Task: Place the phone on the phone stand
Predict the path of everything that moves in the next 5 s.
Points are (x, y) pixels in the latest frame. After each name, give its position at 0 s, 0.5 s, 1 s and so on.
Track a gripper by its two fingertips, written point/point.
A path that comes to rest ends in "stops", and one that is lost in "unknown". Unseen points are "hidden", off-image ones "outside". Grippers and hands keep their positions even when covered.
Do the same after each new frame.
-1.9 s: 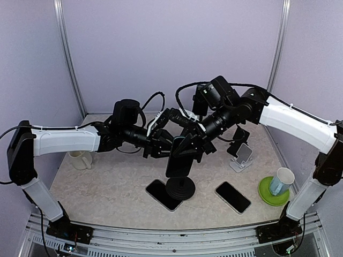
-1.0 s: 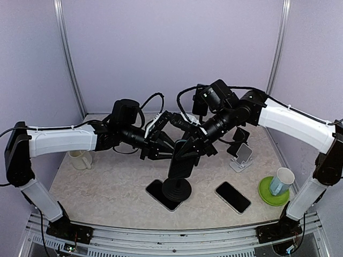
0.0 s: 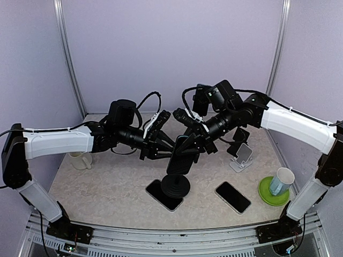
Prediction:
black phone with teal edge: (182, 155) (180, 155) (179, 155) (177, 155) (176, 154) (174, 154) (173, 154) (172, 153) (174, 154) (178, 156) (187, 153)
black round-base clamp phone stand: (179, 173) (177, 173) (175, 173) (173, 173) (172, 173) (172, 174) (171, 174) (171, 175) (169, 172) (166, 169) (165, 167)
robot's left gripper: (179, 149)/(178, 153) (178, 150)/(177, 153) (175, 149)/(175, 153) (172, 149)/(172, 153) (169, 147)/(168, 151) (164, 145)/(164, 148) (162, 146)/(162, 149) (161, 146)/(161, 149) (160, 146)/(161, 149) (161, 145)/(161, 148) (160, 139)/(160, 140)
robot's right gripper: (177, 152)/(177, 150) (177, 152)/(176, 151) (176, 153)/(175, 151) (173, 153)/(173, 152) (171, 151)/(170, 150) (171, 152)/(170, 151) (169, 151)/(169, 149) (169, 151)/(168, 149) (168, 149)/(168, 148) (169, 149)/(170, 148) (191, 155)/(192, 154)

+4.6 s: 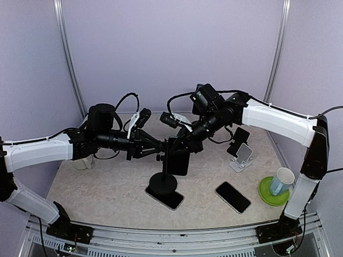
black phone with teal edge: (178, 156) (188, 153) (196, 149) (194, 142) (186, 145) (177, 150) (170, 148) (174, 150) (191, 144) (207, 138) (208, 138)
robot's left gripper: (161, 145)/(161, 148) (160, 139)/(160, 141) (158, 134)/(159, 143) (152, 142)/(156, 148) (150, 146)/(155, 151) (149, 148)/(156, 153) (145, 142)/(152, 147) (144, 140)/(152, 146) (151, 134)/(160, 143) (160, 136)/(170, 142) (164, 140)/(168, 142)
robot's right gripper: (172, 152)/(173, 151) (191, 154)/(192, 153) (190, 145)/(190, 144) (186, 138)/(187, 137) (177, 142)/(177, 141) (168, 148)/(168, 146) (161, 146)/(161, 145) (165, 148)/(166, 147) (181, 150)/(181, 148) (202, 130)/(203, 128) (202, 133)/(203, 131)

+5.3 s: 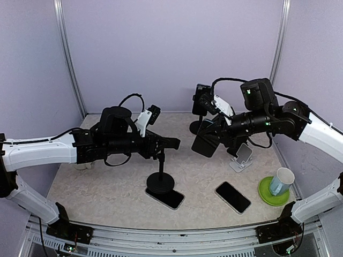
black phone with teal edge: (207, 138) (205, 139) (212, 132) (219, 126) (220, 124) (216, 127) (210, 133) (211, 130) (211, 130) (210, 134) (199, 144)
black round-base clamp phone stand: (162, 167) (161, 167) (168, 166) (175, 164) (186, 167) (199, 172) stops
robot's left gripper: (164, 140)/(168, 143) (160, 144)/(164, 146) (163, 145)/(167, 147) (173, 144)/(177, 147) (191, 143)/(193, 147) (197, 148)/(196, 153) (194, 139)/(193, 154) (188, 146)/(190, 161) (190, 151)/(192, 162) (191, 153)/(192, 160) (191, 154)/(192, 158)
robot's right gripper: (201, 133)/(202, 131) (199, 134)/(200, 132) (199, 134)/(200, 132) (207, 125)/(208, 124) (219, 112)/(220, 111) (211, 121)/(212, 119) (206, 128)/(206, 126) (207, 124)/(207, 122) (208, 125)/(208, 123) (207, 128)/(207, 126) (197, 138)/(197, 136)

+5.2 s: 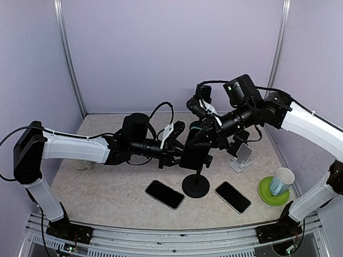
black phone with teal edge: (196, 148) (193, 156) (195, 158) (197, 160) (196, 159) (196, 158) (194, 157) (193, 156) (191, 156) (188, 155) (186, 154)
robot's left gripper: (192, 154)/(192, 158) (192, 155)/(193, 159) (192, 155)/(192, 159) (192, 155)/(192, 159) (190, 154)/(190, 158) (186, 152)/(187, 156) (185, 152)/(186, 156) (181, 150)/(182, 154) (179, 149)/(179, 153) (176, 149)/(176, 153) (174, 148)/(174, 152)
robot's right gripper: (189, 144)/(189, 143) (186, 152)/(186, 151) (189, 157)/(188, 155) (191, 157)/(191, 156) (191, 156)/(191, 155) (191, 155)/(190, 153) (190, 154)/(190, 153) (189, 153)/(189, 152) (187, 153)/(186, 151) (184, 152)/(184, 151) (183, 151)/(183, 150)

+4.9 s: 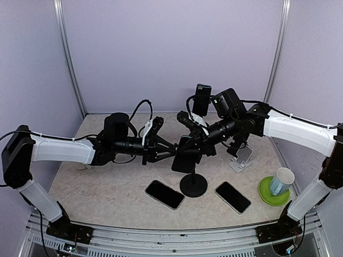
black phone with teal edge: (186, 154) (185, 153) (186, 150) (187, 150) (190, 150) (192, 151) (193, 152) (193, 152) (194, 152) (194, 152) (197, 153)
black round-base clamp phone stand: (192, 170) (192, 170) (193, 169) (193, 169) (194, 169) (194, 170) (194, 170) (194, 171) (195, 171) (195, 171) (200, 169)
robot's left gripper: (174, 148)/(174, 152) (172, 147)/(173, 151) (172, 146)/(173, 150) (174, 147)/(175, 150) (179, 148)/(180, 152) (181, 149)/(182, 153) (181, 149)/(182, 153) (181, 148)/(183, 153) (181, 148)/(183, 154) (182, 149)/(184, 154) (181, 147)/(182, 158)
robot's right gripper: (183, 151)/(183, 150) (181, 150)/(182, 149) (182, 147)/(182, 146) (183, 147)/(183, 145) (186, 148)/(186, 147) (187, 149)/(188, 148) (188, 149)/(188, 148) (188, 149)/(188, 148) (188, 150)/(189, 148) (189, 150)/(189, 148) (190, 147)/(191, 146)

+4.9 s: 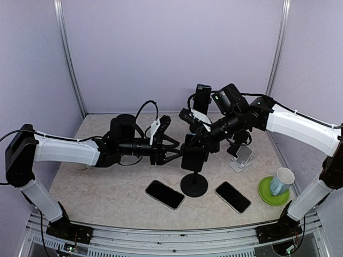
black phone with teal edge: (194, 153) (205, 154) (216, 156) (217, 156) (211, 159) (206, 163) (203, 165) (197, 168) (181, 162) (178, 162) (176, 162)
black round-base clamp phone stand: (195, 171) (213, 163) (231, 156) stops
robot's left gripper: (180, 145)/(183, 154) (184, 147)/(181, 160) (183, 144)/(180, 158) (186, 144)/(186, 164) (193, 154)/(191, 177) (195, 158)/(195, 176) (200, 171)/(200, 172) (192, 174)/(192, 175) (176, 167)/(176, 168) (174, 167)/(174, 168) (171, 167)/(171, 168)
robot's right gripper: (189, 150)/(189, 149) (210, 163)/(211, 162) (209, 154)/(210, 153) (212, 139)/(213, 138) (208, 151)/(208, 150) (203, 158)/(203, 157) (199, 161)/(199, 159) (197, 163)/(204, 146) (223, 155)/(239, 153) (239, 162)/(255, 168) (240, 171)/(254, 178)

